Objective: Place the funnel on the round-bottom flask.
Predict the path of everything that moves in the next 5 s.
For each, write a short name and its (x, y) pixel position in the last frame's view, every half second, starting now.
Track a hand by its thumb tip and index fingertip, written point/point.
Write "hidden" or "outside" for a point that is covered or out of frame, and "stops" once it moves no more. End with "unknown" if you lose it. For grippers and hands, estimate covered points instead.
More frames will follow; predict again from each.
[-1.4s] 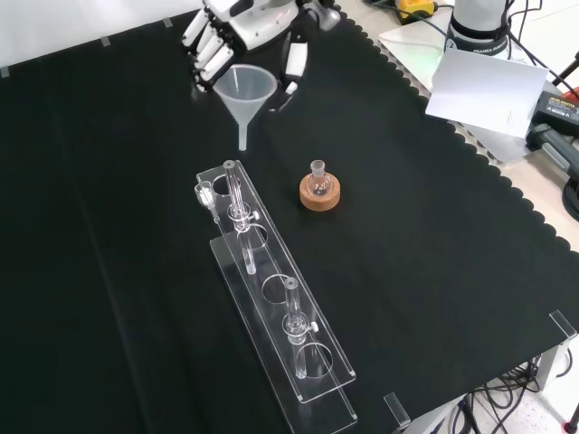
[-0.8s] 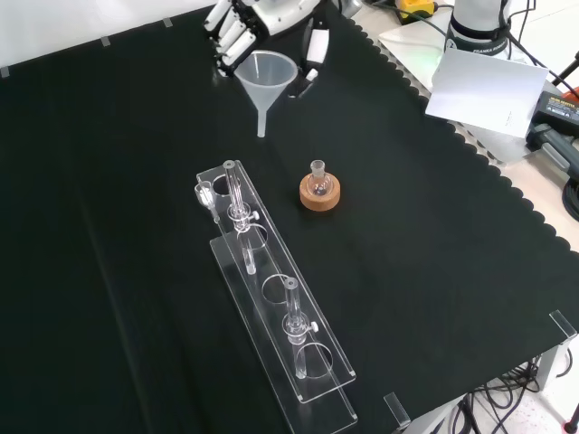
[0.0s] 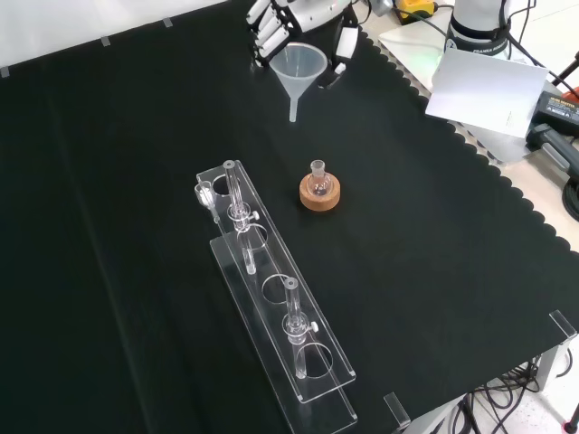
translucent plastic funnel: (297, 72) (306, 88) (313, 101) (318, 108) (319, 116) (319, 120) (317, 124) (316, 128) (314, 132) (314, 133) (320, 141)
white five-fingered robot hand: (322, 86)/(264, 66) (329, 101)/(275, 84) (336, 114)/(284, 99) (340, 121)/(288, 107) (341, 129)/(289, 116) (340, 133)/(289, 121) (338, 137)/(288, 125) (337, 141)/(287, 130) (336, 143)/(285, 134) (335, 144)/(285, 136) (341, 152)/(291, 145)

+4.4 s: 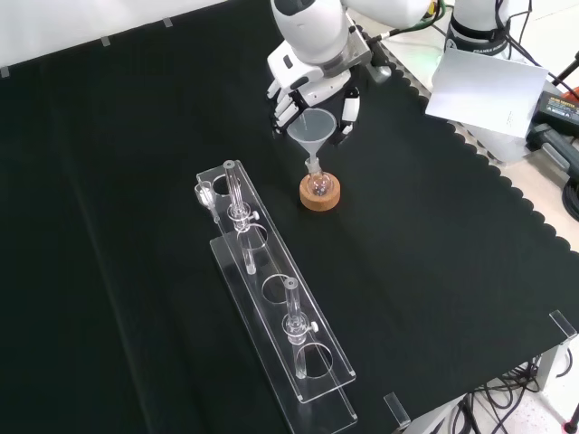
translucent plastic funnel: (312, 131) (320, 141) (320, 143) stops
white five-fingered robot hand: (333, 142)/(283, 134) (341, 152)/(291, 145) (341, 153)/(291, 146) (340, 155)/(291, 148) (340, 157)/(290, 150) (341, 157)/(290, 151) (344, 156)/(289, 150) (351, 159)/(283, 153) (359, 159)/(277, 152) (362, 150)/(275, 138) (356, 135)/(270, 121)

